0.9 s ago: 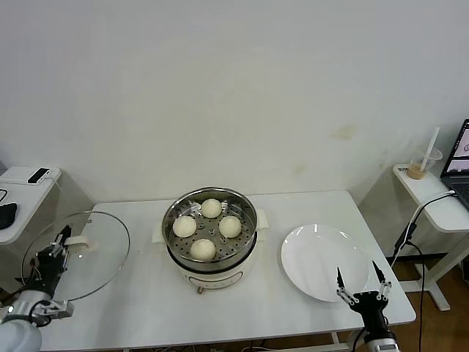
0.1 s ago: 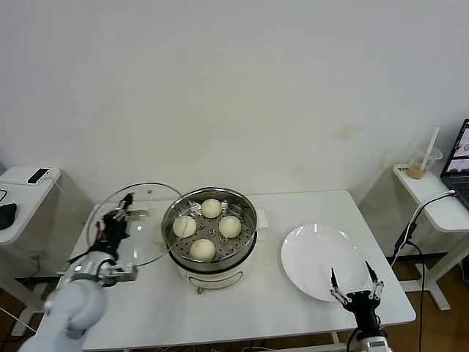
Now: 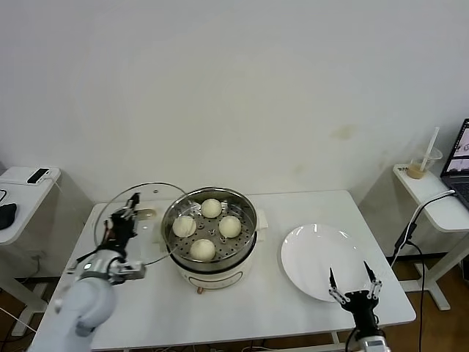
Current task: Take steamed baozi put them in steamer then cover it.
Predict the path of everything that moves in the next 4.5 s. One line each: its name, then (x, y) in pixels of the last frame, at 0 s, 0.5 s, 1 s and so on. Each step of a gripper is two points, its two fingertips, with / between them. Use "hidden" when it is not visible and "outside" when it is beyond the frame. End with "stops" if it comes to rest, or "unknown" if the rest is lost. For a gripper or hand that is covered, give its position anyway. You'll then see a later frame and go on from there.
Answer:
glass lid with cream handle: (144, 224) (185, 217) (207, 221) (208, 222) stops
robot's left gripper: (133, 193)/(135, 196) (175, 187)/(176, 190) (198, 189)/(199, 191) (204, 193)/(205, 195) (204, 193)/(204, 196) (199, 189)/(203, 201) (198, 192)/(205, 214) (173, 210)/(193, 231) (109, 254)/(147, 258) (91, 297)/(127, 291)
robot's right gripper: (364, 262)/(332, 268) (350, 263)/(319, 270) (344, 264)/(314, 271) (343, 265)/(313, 272) (342, 265)/(312, 273) (340, 266)/(311, 274) (340, 268)/(311, 276) (337, 270)/(308, 278) (334, 272)/(305, 281) (327, 275)/(298, 283)

